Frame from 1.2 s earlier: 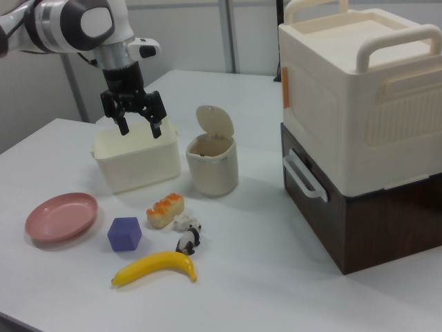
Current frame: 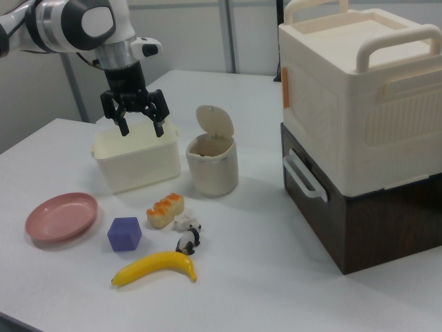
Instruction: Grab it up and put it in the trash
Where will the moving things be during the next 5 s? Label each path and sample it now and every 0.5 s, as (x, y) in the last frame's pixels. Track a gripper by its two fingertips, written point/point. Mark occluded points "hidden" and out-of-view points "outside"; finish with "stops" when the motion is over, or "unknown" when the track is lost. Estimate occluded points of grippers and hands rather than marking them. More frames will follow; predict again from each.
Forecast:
crumpled white paper: (184, 222) (184, 222) (184, 222) (184, 222) (184, 222) (185, 222) (188, 223) (190, 225) (191, 225) (190, 221) (184, 198)
gripper: (162, 137)/(130, 136) (175, 142)/(138, 148) (180, 158)/(144, 169) (189, 191)/(157, 203) (197, 202)/(168, 215) (202, 212)/(174, 223) (202, 220)/(172, 231) (201, 224)/(175, 235) (198, 229)/(188, 234) (195, 226)/(185, 230) (190, 204)/(179, 207)

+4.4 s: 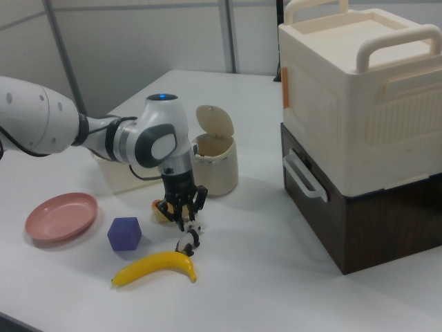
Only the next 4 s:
crumpled white paper: (191, 224) (184, 201) (178, 178) hidden hidden hidden hidden hidden hidden
gripper: (196, 228)/(186, 232) (191, 206)/(180, 209) (187, 182)/(175, 184) (206, 142)/(195, 143) (222, 139)/(209, 139) (224, 139)/(206, 138) (206, 148)/(184, 147) (177, 148)/(148, 146) (162, 149)/(133, 145)

